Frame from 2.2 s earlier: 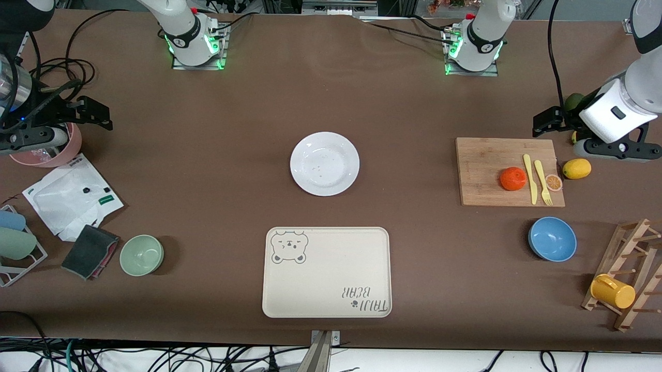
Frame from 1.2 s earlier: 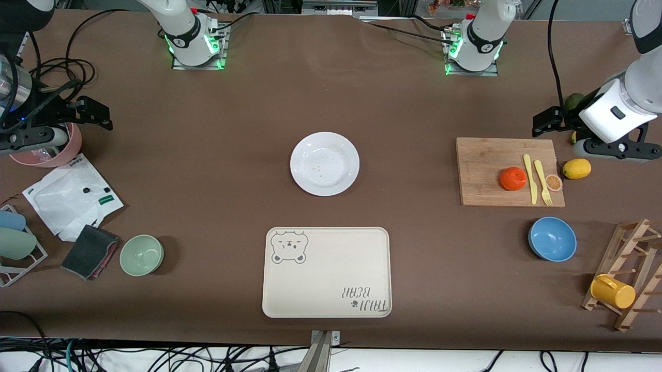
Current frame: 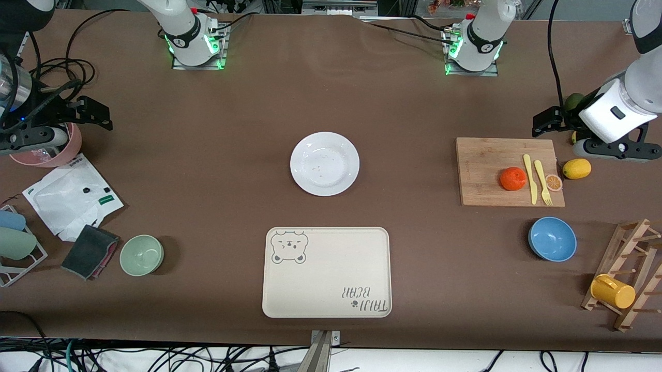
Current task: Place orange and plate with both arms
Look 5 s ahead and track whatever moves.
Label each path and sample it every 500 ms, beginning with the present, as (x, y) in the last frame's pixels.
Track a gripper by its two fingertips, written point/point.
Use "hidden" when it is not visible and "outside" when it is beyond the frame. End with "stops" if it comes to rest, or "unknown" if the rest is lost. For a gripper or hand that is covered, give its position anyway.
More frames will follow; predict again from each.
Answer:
robot's left gripper: (535, 133)/(575, 137) (535, 133)/(575, 137) (535, 133)/(575, 137) (535, 133)/(575, 137) (531, 135)/(569, 138) (511, 168)/(543, 170) (501, 176)/(529, 180) (502, 176)/(530, 181) (502, 179)/(524, 183) (495, 176)/(519, 180) (451, 166)/(475, 167)

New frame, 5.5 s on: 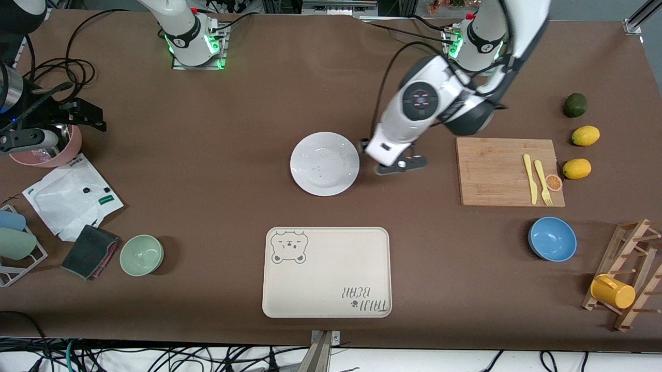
robot's left gripper: (368, 151)/(392, 147) (324, 155)/(346, 149) (320, 169)/(340, 163) (320, 176)/(346, 169) (367, 178)/(398, 173) (458, 165)/(496, 167) (505, 146)/(543, 149) (527, 128)/(568, 133) stops
robot's right gripper: (63, 134)/(104, 128) (67, 136)/(107, 130) (100, 150)/(137, 142) (145, 164)/(176, 153) (202, 173)/(228, 162) (245, 168)/(267, 161) (267, 165)/(285, 158) (280, 169)/(295, 162) (286, 168)/(300, 162) (294, 168)/(306, 163) (299, 167)/(305, 164)

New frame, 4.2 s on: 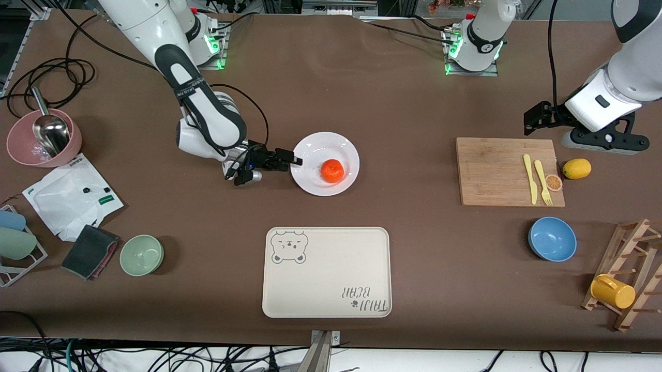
orange: (332, 172) (332, 172) (334, 172) (337, 177) (343, 207) (340, 253) (336, 269) stops
white plate: (325, 163) (325, 163) (326, 164) (329, 169) (336, 197) (333, 241) (329, 257) (327, 260) stops
robot's right gripper: (288, 168)/(302, 162) (295, 168)/(306, 163) (300, 167)/(304, 165) (303, 167)/(304, 167) (308, 195)/(309, 194) (306, 239)/(307, 239) (296, 258)/(296, 258) (297, 257)/(301, 257) (289, 256)/(298, 254) (274, 235)/(285, 229) (177, 179)/(195, 168)

